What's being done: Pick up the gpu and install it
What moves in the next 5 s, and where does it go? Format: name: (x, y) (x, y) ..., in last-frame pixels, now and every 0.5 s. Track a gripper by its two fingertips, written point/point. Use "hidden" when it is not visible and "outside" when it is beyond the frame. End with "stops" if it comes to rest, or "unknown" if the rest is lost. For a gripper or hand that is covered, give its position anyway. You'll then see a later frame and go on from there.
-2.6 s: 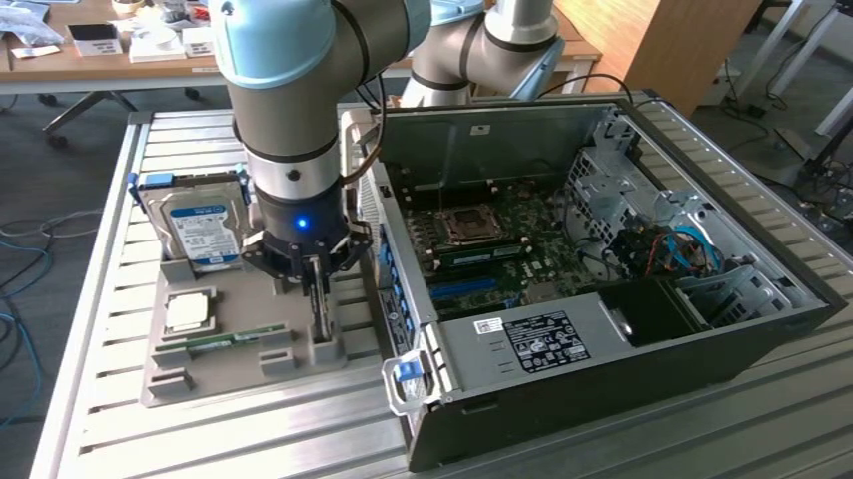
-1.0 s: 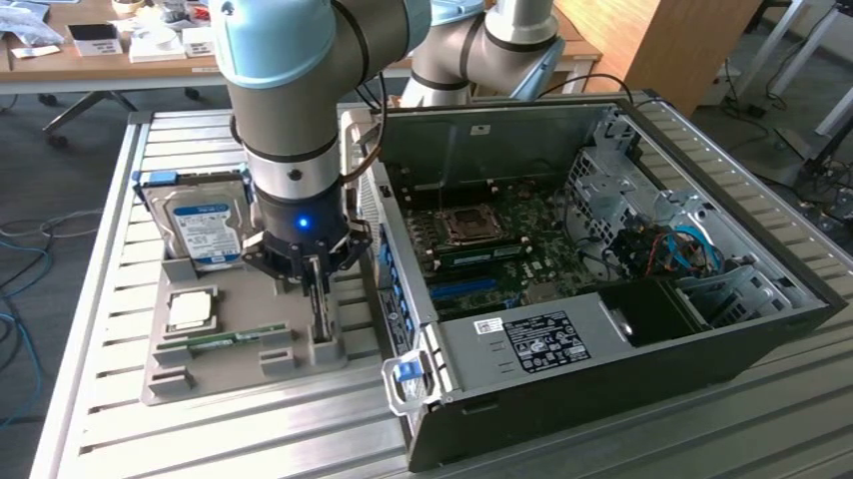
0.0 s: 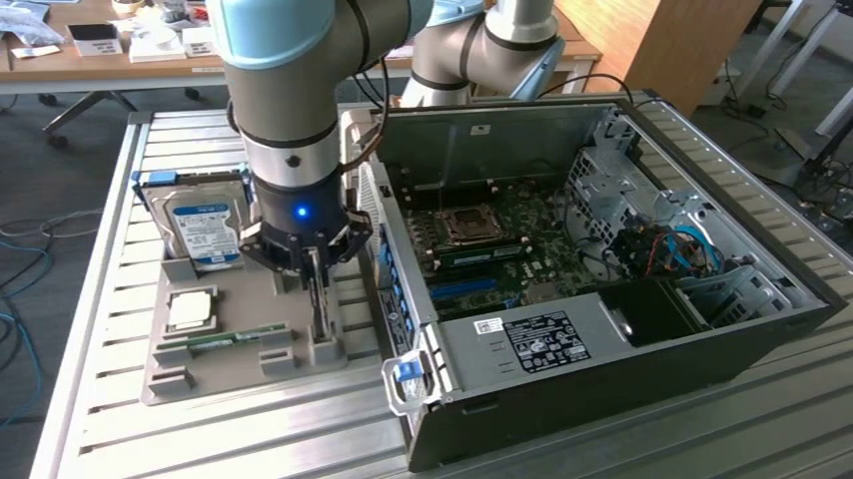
graphics card: (319, 289) (318, 285) (317, 281) (316, 278) (316, 276) (315, 274) (315, 272) (314, 270) (314, 267) stops
gripper: (326, 280)/(311, 282) (325, 276)/(310, 278) (325, 274)/(309, 276) (325, 271)/(309, 274) (324, 269)/(309, 271) (324, 267)/(308, 269) (324, 265)/(308, 267) (324, 263)/(308, 265) (323, 260)/(307, 263) stops

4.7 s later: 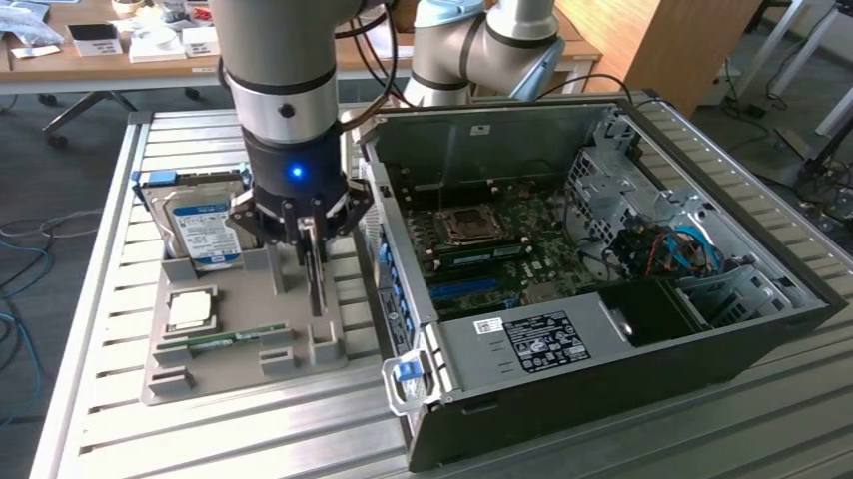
graphics card: (313, 263) (313, 261) (313, 259) (313, 256) (313, 254) (312, 251) (311, 247) (310, 243) (310, 238) (310, 233) (309, 228)
gripper: (323, 257)/(307, 259) (322, 254)/(306, 257) (322, 252)/(306, 254) (322, 250)/(306, 253) (322, 249)/(305, 251) (321, 246)/(305, 249) (321, 243)/(304, 245) (321, 238)/(303, 241) (320, 234)/(303, 236) (319, 229)/(302, 231) (319, 224)/(301, 227)

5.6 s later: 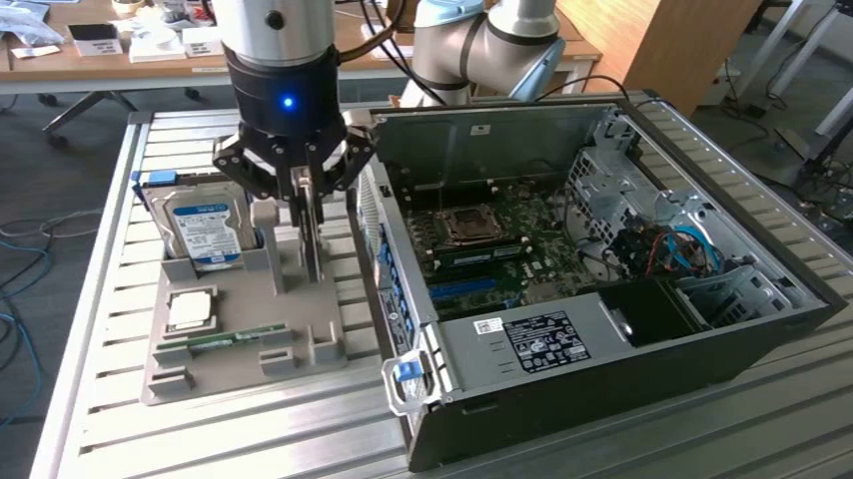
graphics card: (308, 221) (308, 220) (308, 218) (307, 214) (307, 210) (307, 206) (306, 202) (306, 199) (305, 196) (304, 191) (303, 185)
gripper: (318, 219)/(300, 221) (318, 218)/(300, 221) (318, 218)/(300, 221) (318, 217)/(300, 219) (317, 213)/(299, 215) (317, 207)/(298, 209) (316, 201)/(297, 203) (315, 197)/(297, 200) (315, 197)/(297, 200) (315, 196)/(296, 198) (314, 188)/(295, 190)

